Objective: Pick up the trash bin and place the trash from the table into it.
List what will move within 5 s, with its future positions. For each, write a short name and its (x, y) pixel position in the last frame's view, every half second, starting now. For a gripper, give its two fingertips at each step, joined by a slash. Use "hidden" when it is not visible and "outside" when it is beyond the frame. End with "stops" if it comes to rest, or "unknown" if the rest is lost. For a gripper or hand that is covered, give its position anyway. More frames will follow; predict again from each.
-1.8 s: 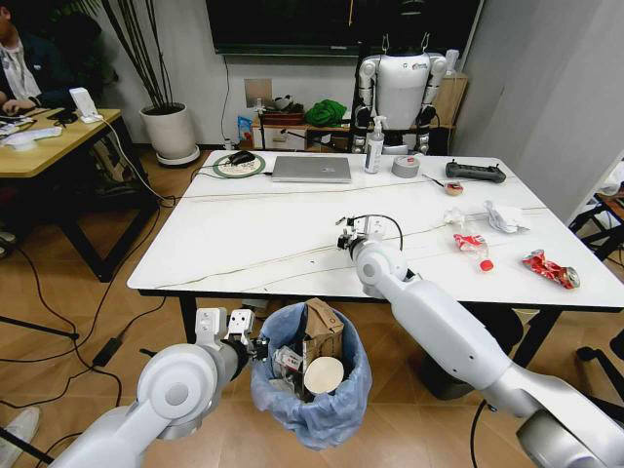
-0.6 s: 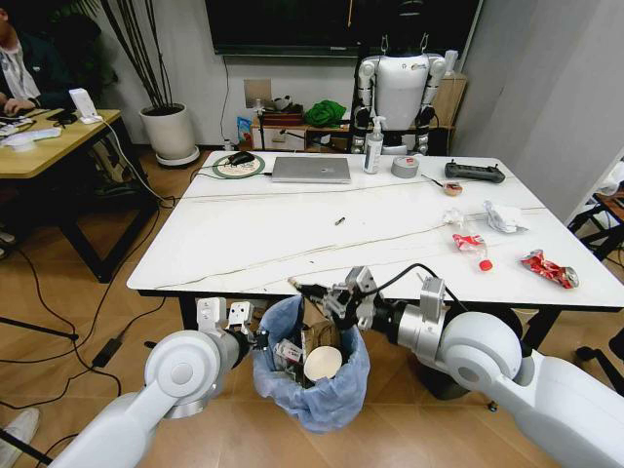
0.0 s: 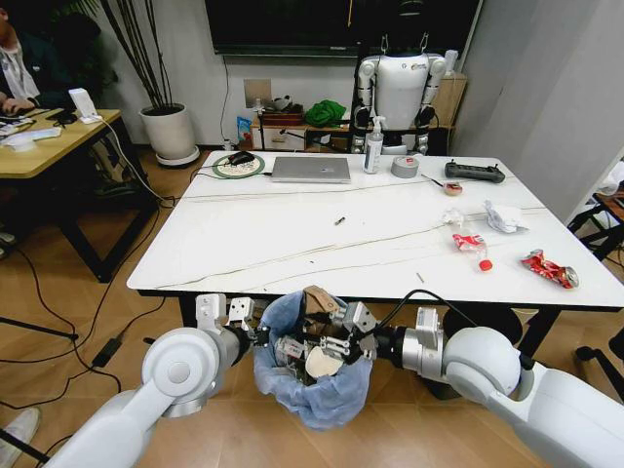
small dark scrap: (339, 221) (339, 221) hidden hidden hidden hidden hidden hidden (260, 265) hidden hidden
robot's left gripper: (268, 330)/(268, 330) (273, 339)/(274, 339) (276, 341)/(276, 341) (276, 341)/(277, 341) (274, 338)/(274, 338) (273, 336)/(273, 336) stops
robot's right gripper: (306, 321)/(300, 334) (356, 221)/(328, 226) (342, 206)/(312, 200) (353, 214)/(324, 209) (353, 218)/(327, 214) (348, 222)/(332, 219) (343, 221)/(340, 221) (341, 206)/(341, 206) (288, 228)/(288, 228) (279, 314)/(279, 314) (296, 321)/(293, 329)

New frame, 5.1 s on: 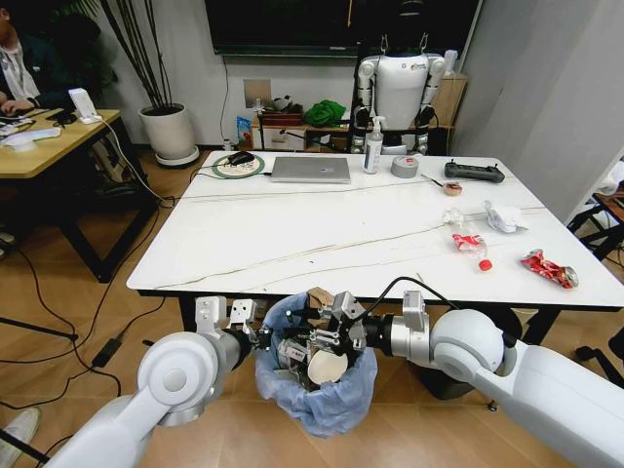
trash bin with blue liner: (316, 364) (316, 365) (317, 368) (317, 371) (316, 371) stops
crushed red soda can: (551, 270) (551, 270) (551, 270) (551, 270) (549, 271) (540, 271) (510, 271) (482, 270) (456, 269) (454, 267) (453, 265)
clear plastic bottle with red label: (468, 239) (468, 239) (468, 239) (468, 239) (466, 239) (457, 240) (430, 240) (405, 240) (381, 239) stops
crumpled white paper: (506, 217) (506, 217) (506, 217) (506, 217) (504, 218) (496, 218) (471, 218) (449, 218) (428, 217) stops
robot's right gripper: (295, 316)/(289, 329) (304, 304)/(289, 337) (330, 244)/(298, 262) (405, 227)/(368, 234) (458, 255)/(417, 257) (471, 272)/(430, 269) (477, 270)/(434, 267) (479, 268)/(437, 265) (480, 269)/(441, 267) (475, 274)/(440, 269) (475, 275)/(455, 272)

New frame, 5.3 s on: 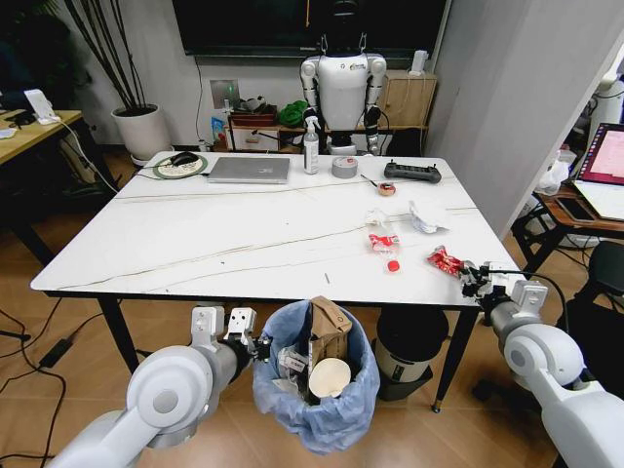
trash bin with blue liner: (316, 376) (315, 374) (314, 371) (313, 370) (311, 370) (310, 369) (314, 374) (322, 387) (327, 392) stops
crushed red soda can: (451, 264) (421, 263) (392, 262) (359, 269) (334, 309) (337, 343) (336, 368) (334, 393) (335, 403) stops
robot's left gripper: (271, 340)/(271, 340) (270, 339)/(270, 339) (270, 338)/(270, 338) (267, 335)/(267, 335) (262, 335)/(263, 335) (263, 337)/(263, 337) (266, 338)/(267, 338) (273, 351)/(273, 351) (282, 359)/(282, 359) stops
robot's right gripper: (470, 271)/(461, 269) (464, 270)/(464, 270) (458, 255)/(457, 255) (379, 281)/(379, 281) (359, 316)/(359, 316) (362, 347)/(362, 348) (360, 348)/(355, 365) (408, 238)/(380, 249) (436, 253)/(402, 251) (423, 256)/(390, 251) (413, 256)/(380, 252)

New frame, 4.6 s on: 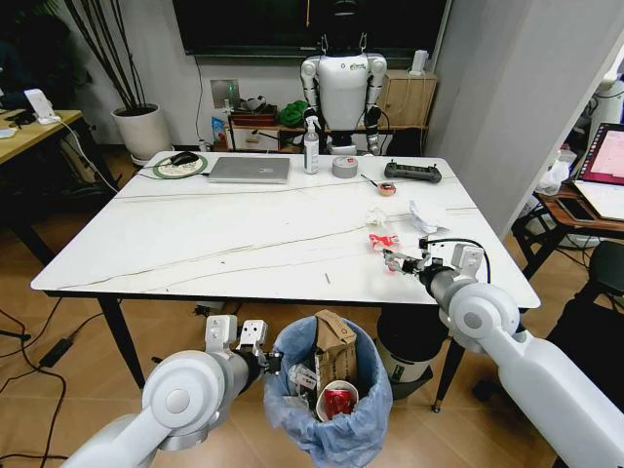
trash bin with blue liner: (329, 393) (328, 393) (326, 391) (326, 389) (326, 388) (326, 386) (316, 372) (311, 364) (309, 360) stops
crushed red soda can: (337, 403) (336, 404) (335, 401) (336, 399) (337, 397) (336, 394) (328, 380) (322, 371) stops
clear plastic bottle with red label: (382, 239) (382, 239) (382, 239) (380, 238) (383, 236) (383, 227) (344, 217) (316, 239) (301, 275) (288, 310) (288, 334)
robot's left gripper: (281, 356)/(281, 356) (281, 356)/(281, 356) (279, 354)/(280, 354) (280, 352)/(280, 352) (280, 351)/(280, 351) (279, 349)/(279, 349) (270, 341)/(270, 341) (261, 331)/(262, 331) stops
robot's right gripper: (420, 256)/(387, 251) (411, 256)/(378, 253) (400, 255)/(369, 253) (394, 258)/(375, 257) (391, 264)/(385, 263) (396, 256)/(389, 256) (363, 247)/(356, 248) (349, 275)/(343, 280) (339, 312)/(333, 319) (333, 344)/(327, 353) (341, 344)/(326, 374)

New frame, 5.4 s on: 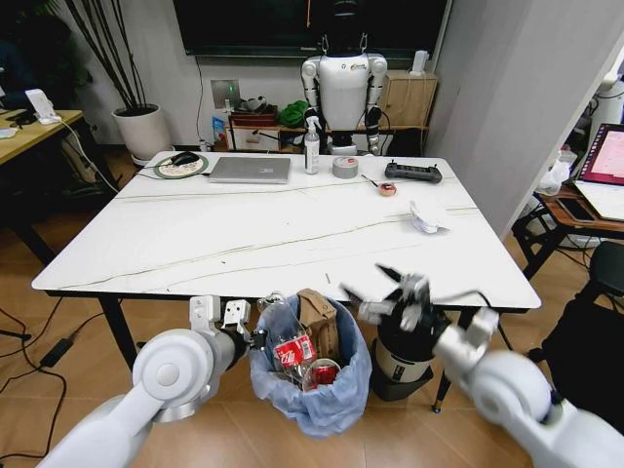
trash bin with blue liner: (311, 365) (318, 369) (324, 374) (326, 375) (324, 372) (321, 368) (313, 365) (308, 360) (310, 359) (315, 363) (317, 369)
crushed red soda can: (325, 375) (331, 380) (337, 384) (338, 385) (337, 383) (335, 379) (327, 375) (322, 370) (323, 370) (325, 375) (328, 379)
clear plastic bottle with red label: (291, 343) (296, 346) (302, 349) (304, 349) (303, 348) (300, 345) (292, 342) (287, 339) (288, 339) (292, 343) (292, 347)
crumpled white paper: (428, 217) (428, 217) (428, 217) (426, 216) (423, 211) (405, 206) (345, 244) (333, 290) (325, 330) (328, 349) (341, 346)
robot's left gripper: (264, 333)/(265, 333) (277, 341)/(277, 341) (280, 342)/(281, 342) (279, 340)/(279, 340) (279, 339)/(279, 338) (278, 335)/(278, 335) (266, 333)/(266, 333) (260, 327)/(260, 327) (266, 331)/(266, 331) (270, 332)/(270, 332) (270, 337)/(271, 337)
robot's right gripper: (369, 275)/(340, 298) (427, 215)/(397, 216) (426, 211)/(398, 210) (432, 223)/(412, 221) (425, 221)/(420, 220) (409, 205)/(409, 205) (339, 257)/(339, 257) (342, 319)/(342, 319) (331, 360)/(331, 360) (341, 353)/(339, 372) (369, 301)/(358, 342)

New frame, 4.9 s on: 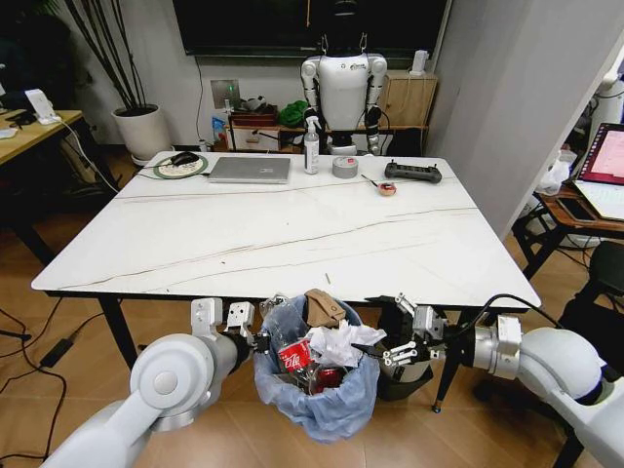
trash bin with blue liner: (317, 369) (317, 373) (317, 377) (317, 381) (318, 383) (315, 389) (311, 399) (305, 398) stops
crushed red soda can: (329, 378) (328, 384) (327, 389) (327, 395) (327, 400) (322, 406) (316, 418) (311, 418) stops
clear plastic bottle with red label: (292, 346) (292, 350) (292, 354) (293, 358) (294, 361) (291, 367) (284, 379) (279, 380) stops
crumpled white paper: (341, 344) (341, 351) (341, 358) (340, 366) (342, 371) (339, 377) (332, 387) (327, 387) stops
robot's left gripper: (270, 336)/(270, 336) (271, 340)/(271, 340) (273, 340)/(273, 340) (271, 342)/(271, 342) (272, 343)/(272, 343) (271, 347)/(271, 347) (266, 364)/(266, 364) (257, 367)/(257, 367) stops
robot's right gripper: (365, 310)/(356, 347) (374, 285)/(359, 330) (448, 224)/(411, 232) (489, 252)/(447, 250) (482, 285)/(439, 281) (479, 300)/(435, 298) (470, 312)/(427, 309) (485, 327)/(440, 324) (494, 331)/(446, 328) stops

